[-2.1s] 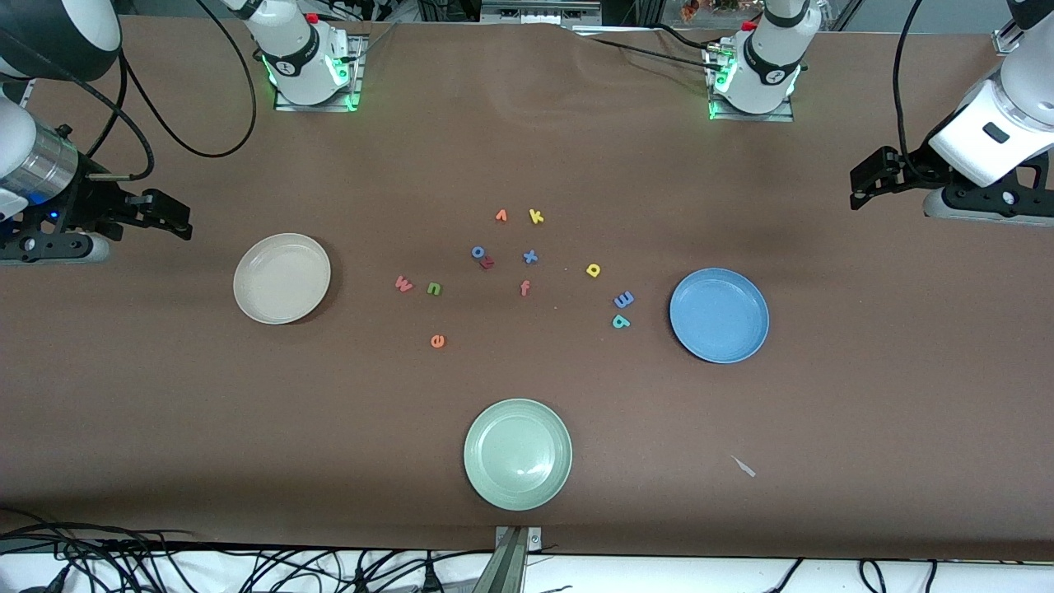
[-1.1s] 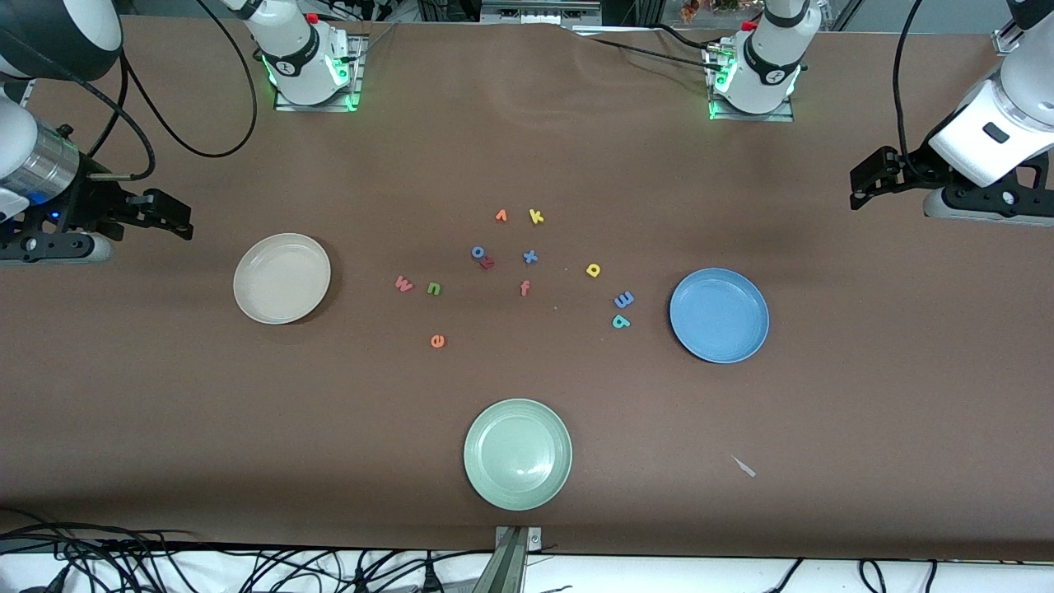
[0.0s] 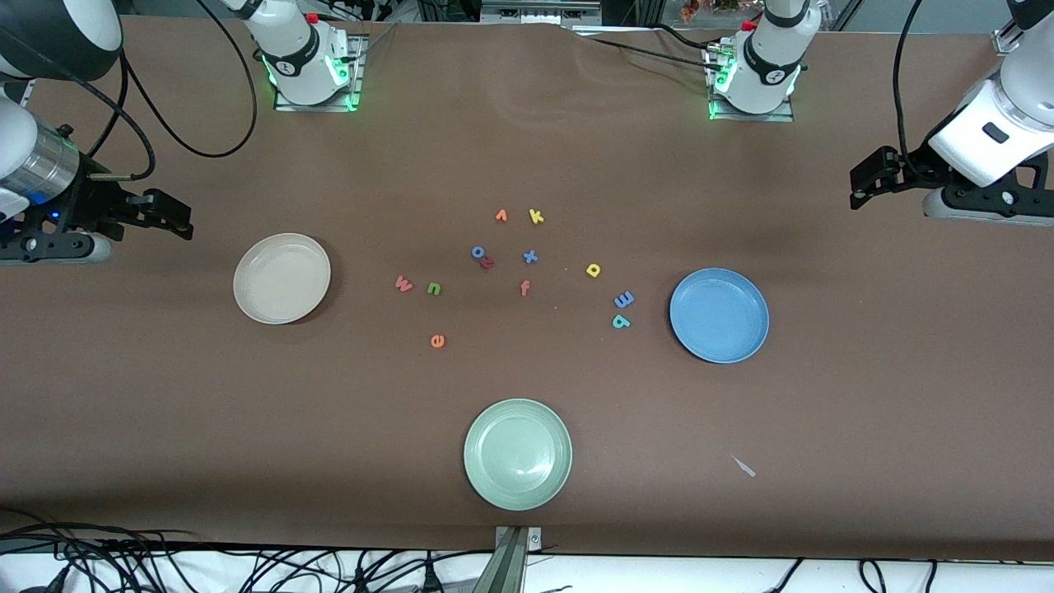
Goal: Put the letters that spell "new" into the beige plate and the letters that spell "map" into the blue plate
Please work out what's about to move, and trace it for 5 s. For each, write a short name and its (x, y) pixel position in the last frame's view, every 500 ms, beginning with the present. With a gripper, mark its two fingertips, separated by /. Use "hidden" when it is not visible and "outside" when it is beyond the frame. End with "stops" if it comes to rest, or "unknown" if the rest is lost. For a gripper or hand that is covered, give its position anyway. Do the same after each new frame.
robot's left gripper: (853, 205)/(920, 210) (853, 205)/(920, 210) (853, 205)/(920, 210) (853, 205)/(920, 210) (853, 205)/(920, 210) (853, 205)/(920, 210) (852, 205)/(920, 210) (838, 209)/(902, 215) (751, 244)/(811, 259) (647, 304)/(696, 326) (621, 308)/(655, 338)
robot's right gripper: (126, 236)/(189, 235) (126, 236)/(189, 235) (126, 236)/(189, 235) (126, 236)/(189, 234) (126, 236)/(189, 234) (126, 236)/(189, 234) (126, 236)/(189, 234) (126, 236)/(189, 234) (134, 239)/(196, 237) (241, 267)/(296, 256) (332, 289)/(381, 276)

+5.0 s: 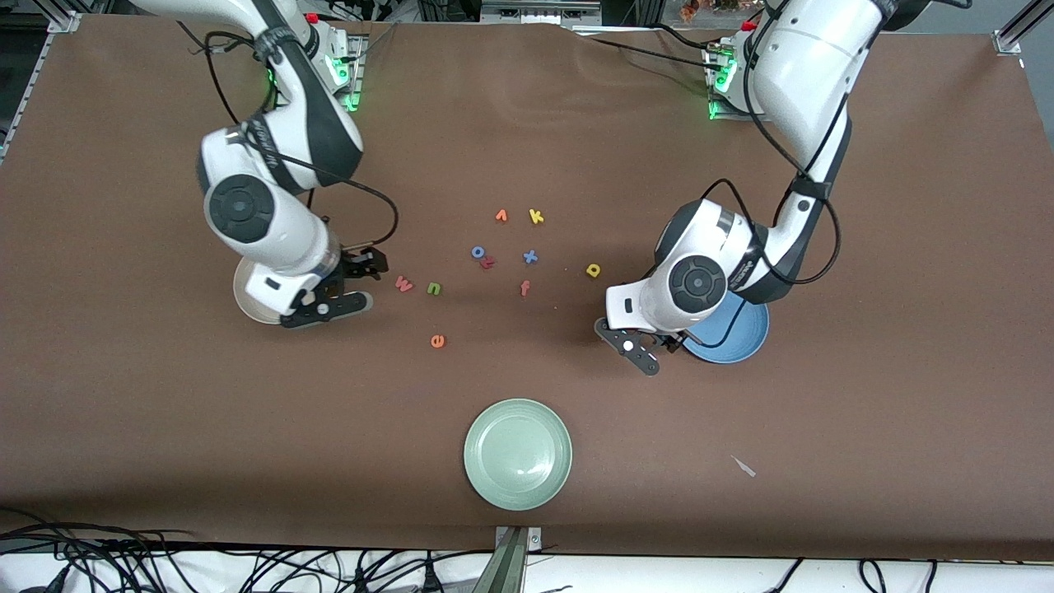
red letter w: (403, 283) (403, 283) hidden hidden hidden hidden hidden hidden hidden hidden (300, 298)
robot's left gripper: (622, 309)/(657, 338) (602, 288)/(630, 318) (610, 285)/(635, 314) (620, 296)/(628, 305) (629, 291)/(637, 300) (709, 315)/(719, 324) (699, 310)/(725, 331) (642, 309)/(687, 318) (609, 328)/(651, 317) (598, 325)/(635, 312) (606, 319)/(633, 310)
robot's right gripper: (326, 288)/(376, 276) (359, 298)/(401, 280) (372, 308)/(408, 282) (379, 305)/(411, 280) (384, 301)/(410, 280) (393, 296)/(411, 280) (400, 292)/(409, 284) (352, 296)/(363, 289) (294, 296)/(307, 290) (290, 302)/(329, 290) (353, 290)/(398, 289)

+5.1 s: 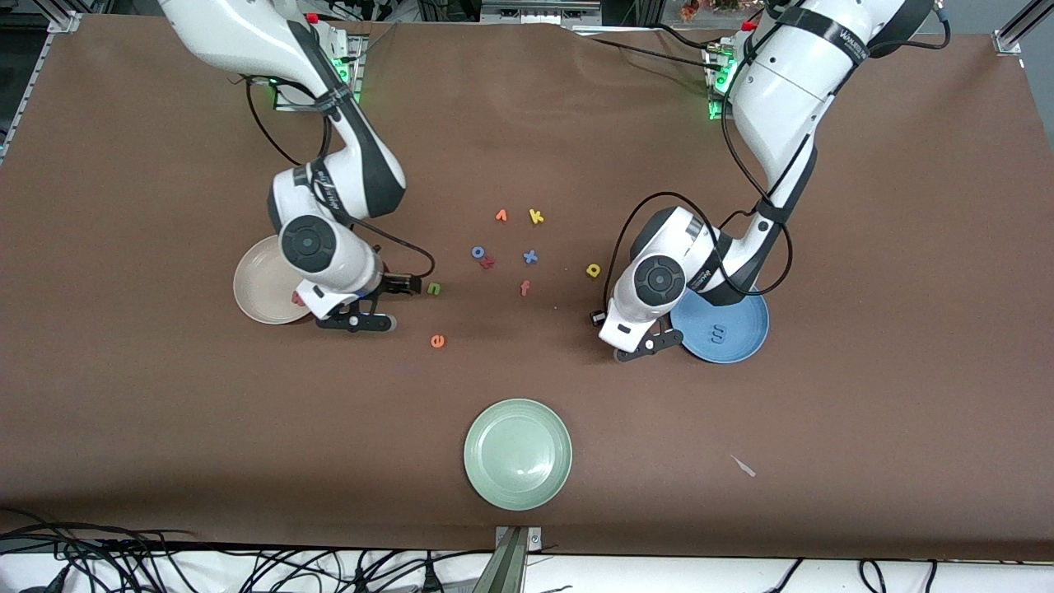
green letter n: (433, 288) hidden hidden hidden hidden hidden hidden hidden hidden hidden (277, 292)
robot's left gripper: (608, 319)/(628, 312) (617, 320)/(630, 316) (670, 320)/(683, 318) (707, 306)/(722, 306) (688, 298)/(724, 301) (607, 273)/(651, 270) (581, 277)/(617, 257) (585, 281)/(612, 264) (584, 279)/(607, 264) (582, 276)/(603, 262) (586, 272)/(597, 266)
robot's right gripper: (364, 289)/(408, 291) (412, 285)/(452, 294) (416, 284)/(450, 292) (430, 285)/(446, 289) (431, 286)/(442, 288) (384, 286)/(397, 287) (313, 282)/(326, 280) (279, 270)/(300, 267) (287, 288)/(333, 286) (366, 304)/(411, 309) (402, 329)/(444, 337)

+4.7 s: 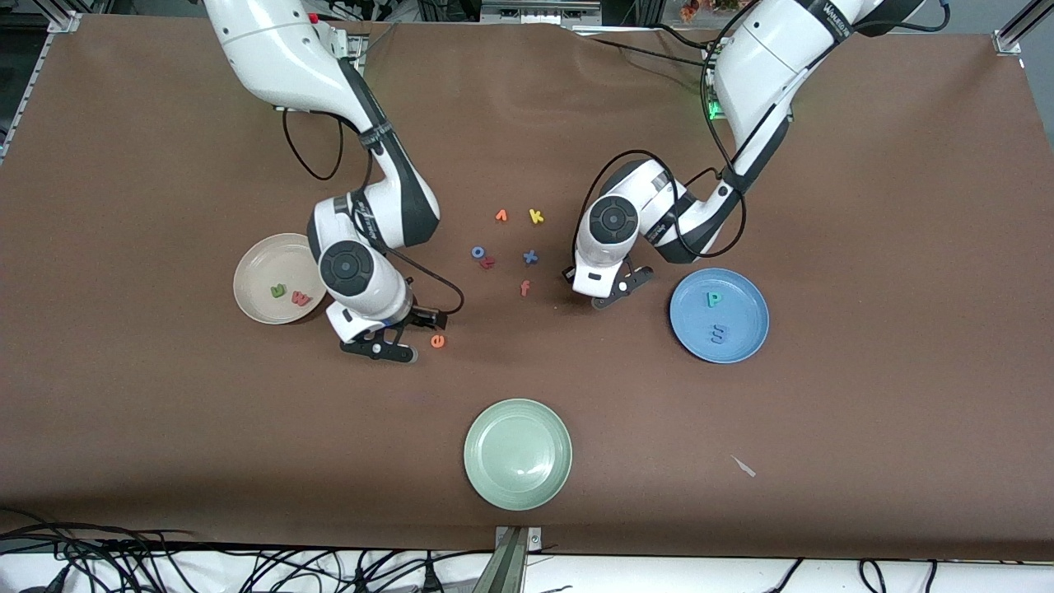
orange letter e: (438, 341) (438, 341) (438, 341) (438, 341) (438, 341) hidden hidden hidden hidden hidden (296, 300)
robot's left gripper: (584, 273)/(597, 265) (601, 275)/(612, 269) (685, 313)/(699, 310) (725, 322)/(755, 322) (717, 319)/(765, 323) (783, 265)/(844, 271) (830, 213)/(897, 221) (826, 215)/(891, 222) (840, 219)/(905, 224) stops
robot's right gripper: (390, 317)/(433, 325) (409, 334)/(451, 342) (420, 334)/(459, 340) (422, 336)/(453, 341) (428, 340)/(445, 342) (420, 333)/(433, 334) (356, 311)/(369, 311) (303, 304)/(317, 304) (276, 294)/(311, 294) (284, 283)/(331, 279) (268, 267)/(320, 259)

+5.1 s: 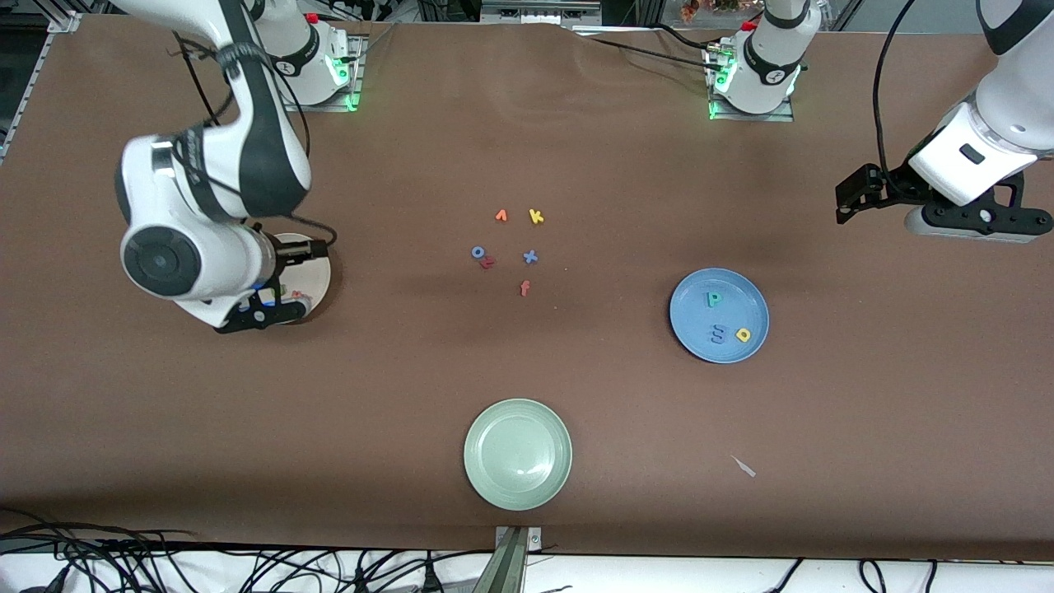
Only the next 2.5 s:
robot's right gripper: (262, 262)/(315, 253) (196, 228)/(256, 216) (141, 213)/(207, 205) (133, 219)/(198, 212) (136, 220)/(201, 213) (122, 222)/(187, 217)

